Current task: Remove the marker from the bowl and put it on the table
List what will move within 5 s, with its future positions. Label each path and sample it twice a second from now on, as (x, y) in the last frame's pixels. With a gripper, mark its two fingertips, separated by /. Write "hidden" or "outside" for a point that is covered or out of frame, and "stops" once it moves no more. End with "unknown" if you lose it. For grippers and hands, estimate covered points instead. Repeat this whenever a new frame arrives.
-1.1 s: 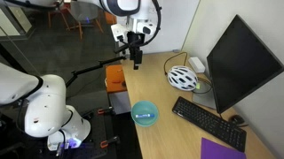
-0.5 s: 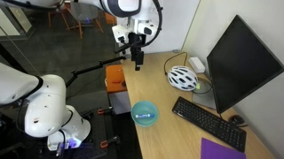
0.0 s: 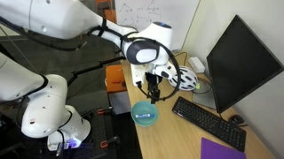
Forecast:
blue and white marker: (145, 116) (145, 116) (145, 116) (145, 116) (145, 116) (145, 114) (145, 107) (144, 94) (140, 81) (143, 83) (144, 82)
gripper: (154, 102)/(150, 90) (148, 114)/(145, 102) (147, 115)/(144, 102) (148, 117)/(145, 105) (147, 119)/(145, 109) (146, 117)/(145, 114) (145, 110)/(144, 108) (146, 94)/(145, 92) (141, 83)/(140, 81) (144, 84)/(143, 83) (146, 83)/(144, 80)

